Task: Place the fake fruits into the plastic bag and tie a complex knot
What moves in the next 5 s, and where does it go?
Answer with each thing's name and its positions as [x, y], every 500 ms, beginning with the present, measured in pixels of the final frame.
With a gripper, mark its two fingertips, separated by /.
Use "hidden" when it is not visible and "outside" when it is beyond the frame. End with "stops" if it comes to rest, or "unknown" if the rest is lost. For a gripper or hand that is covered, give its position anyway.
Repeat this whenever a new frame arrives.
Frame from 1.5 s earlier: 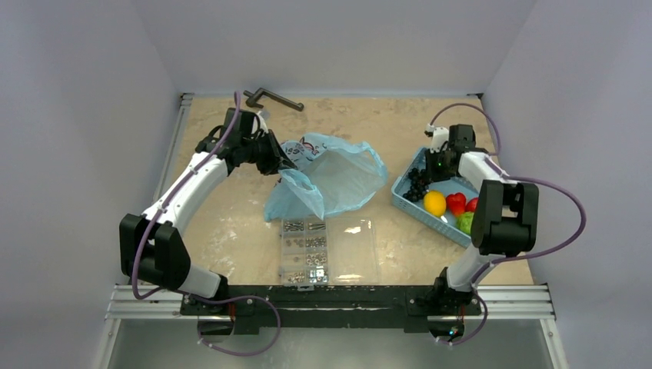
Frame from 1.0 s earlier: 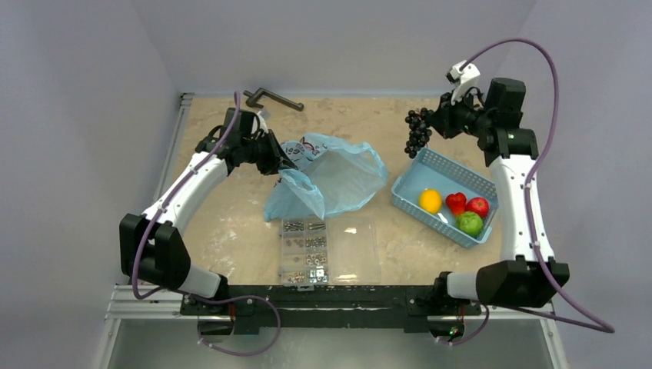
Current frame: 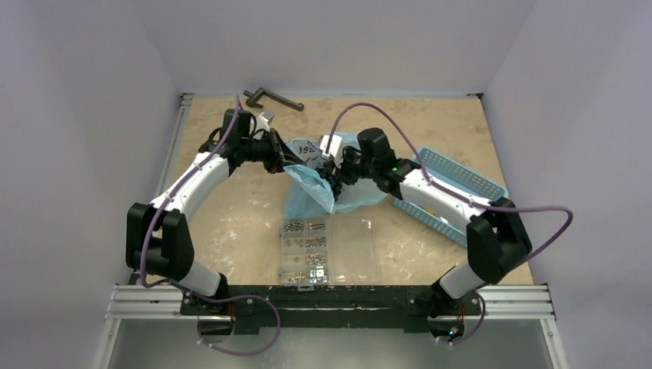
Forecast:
yellow lemon: [433, 202] [433, 202] [433, 202] [433, 202] [434, 189] [404, 163] [328, 161] [342, 176] [350, 173] stops
robot's left gripper: [306, 165]/[306, 165] [300, 173]/[300, 173] [299, 176]/[299, 176] [298, 175]/[298, 175] stops
robot's right gripper: [329, 173]/[331, 167] [333, 141]/[346, 117] [421, 150]/[444, 141] [423, 198]/[446, 191] [424, 207]/[440, 203] [405, 140]/[422, 128] [327, 177]/[335, 160] [328, 183]/[338, 161] [331, 138]/[347, 112] [451, 161]/[472, 159] [450, 201]/[472, 196]

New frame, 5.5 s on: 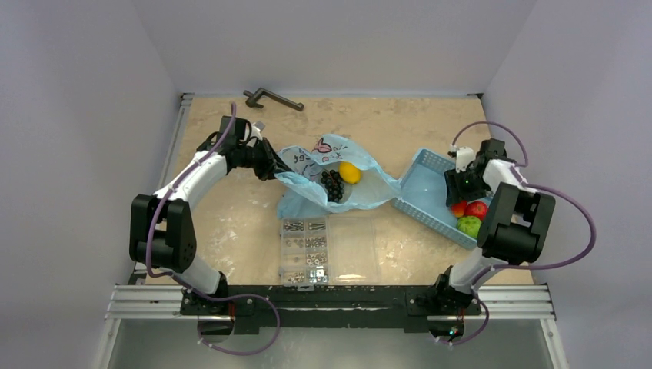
light blue plastic bag: [335, 178] [335, 178] [334, 180] [333, 180] [333, 179] [327, 169] [320, 157] [326, 166] stops
red pear-shaped fruit: [458, 207] [429, 113] [328, 172] [324, 185] [323, 190] [318, 185] [313, 177] [319, 183] stops
robot's left gripper: [294, 174]/[294, 174] [294, 174]/[294, 174] [294, 175]/[294, 175] [294, 173]/[294, 173] [294, 172]/[294, 172] [293, 164]/[293, 164] [282, 124]/[292, 126] [258, 156]/[277, 167] [297, 168]/[307, 180] [299, 174]/[306, 182] [301, 165]/[301, 165]
robot's right gripper: [449, 204]/[460, 201] [422, 117]/[434, 108] [326, 182]/[329, 166] [328, 193]/[332, 165] [372, 171]/[391, 143] [372, 181]/[372, 181] [357, 140]/[357, 140] [354, 143]/[354, 143] [353, 144]/[353, 144] [354, 141]/[354, 141] [357, 134]/[357, 134]

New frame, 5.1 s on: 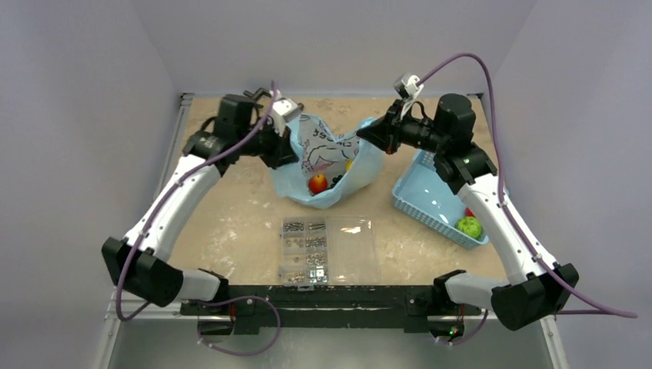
light blue plastic bag: [325, 163] [308, 170] [309, 172] [306, 174] [306, 176] [308, 176] [307, 174] [306, 173] [302, 174] stops
yellow lemon: [352, 167] [348, 186] [349, 190] [349, 188] [350, 188] [350, 188] [348, 187] [348, 187] [346, 183] stops
red pear-shaped fruit: [318, 183] hidden hidden [308, 191] [307, 193] hidden hidden hidden hidden [301, 189] hidden
robot's left gripper: [298, 158]/[298, 158] [263, 115]/[263, 115] [236, 100]/[252, 112] [301, 88]/[308, 122] [346, 113]/[346, 147] [353, 134]/[353, 134] [346, 127]/[346, 127] [344, 113]/[345, 130] [340, 111]/[340, 112] [332, 94]/[332, 94] [332, 92]/[332, 92]
robot's right gripper: [357, 131]/[357, 131] [366, 106]/[366, 106] [356, 121]/[356, 121] [344, 126]/[344, 126] [340, 128]/[340, 128] [344, 131]/[346, 122] [358, 145]/[371, 117] [337, 137]/[337, 137] [328, 131]/[328, 131] [326, 143]/[340, 117] [302, 125]/[322, 110]

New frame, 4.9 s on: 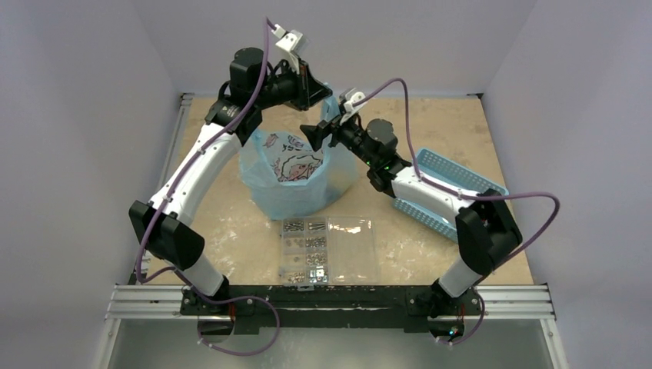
light blue plastic bag: [300, 171] [303, 172] [305, 171] [315, 165] [315, 165] [315, 167] [320, 167] [324, 166] stops
yellow lemon: [344, 179] [344, 181] [344, 178] [334, 158] [333, 157] [334, 158] hidden hidden hidden hidden hidden
robot's left gripper: [332, 91]/[332, 91] [326, 100]/[326, 100] [329, 92]/[329, 92] [331, 89]/[331, 89] [336, 88]/[336, 88] [342, 86]/[342, 86] [346, 85]/[346, 85] [343, 83]/[345, 89] [261, 85]/[281, 106] [293, 107]/[307, 140] [324, 100]/[334, 133]
robot's right gripper: [302, 126]/[324, 109] [315, 134]/[321, 129] [317, 140]/[335, 118] [332, 146]/[342, 123] [347, 117]/[360, 91] [324, 123]/[327, 98] [319, 129]/[319, 125] [322, 139]/[322, 139] [338, 143]/[338, 143] [336, 153]/[336, 153] [335, 152]/[335, 152]

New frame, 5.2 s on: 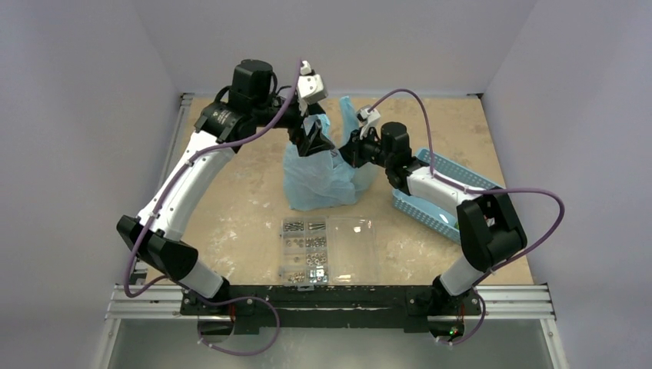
light blue plastic bag: [326, 166] [330, 178] [334, 179] [334, 178] [331, 172] stops
robot's left gripper: [326, 115]/[335, 145] [310, 184]/[310, 184] [304, 196]/[304, 196] [294, 182]/[294, 182] [307, 145]/[307, 145] [315, 135]/[315, 135] [300, 123]/[308, 139] [281, 158]/[285, 181] [301, 158]/[301, 158] [314, 160]/[315, 164] [303, 128]/[312, 149]
robot's right gripper: [336, 152]/[336, 152] [343, 155]/[343, 155] [345, 154]/[345, 154] [349, 169]/[349, 169] [357, 134]/[379, 122] [312, 174]/[322, 144] [300, 157]/[300, 157] [306, 160]/[306, 160] [304, 181]/[308, 159] [298, 173]/[299, 170] [299, 173]/[300, 173]

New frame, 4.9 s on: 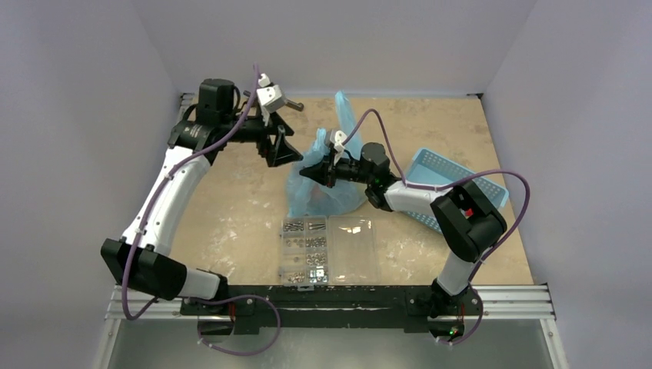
robot's left gripper: [294, 134]/[303, 156] [320, 136]/[326, 141] [297, 129]/[297, 129] [287, 110]/[296, 130] [314, 147]/[316, 151] [309, 164]/[309, 164] [288, 135]/[288, 135] [261, 110]/[279, 125] [289, 142]/[298, 159] [316, 145]/[316, 146] [306, 134]/[306, 134]
robot's right gripper: [299, 173]/[299, 173] [301, 173]/[301, 172] [303, 172]/[303, 172] [307, 178]/[307, 178] [308, 176]/[309, 174] [304, 177]/[305, 172] [309, 172]/[309, 172] [313, 173]/[313, 173] [310, 171]/[310, 171] [309, 173]/[309, 173] [343, 137]/[353, 118]

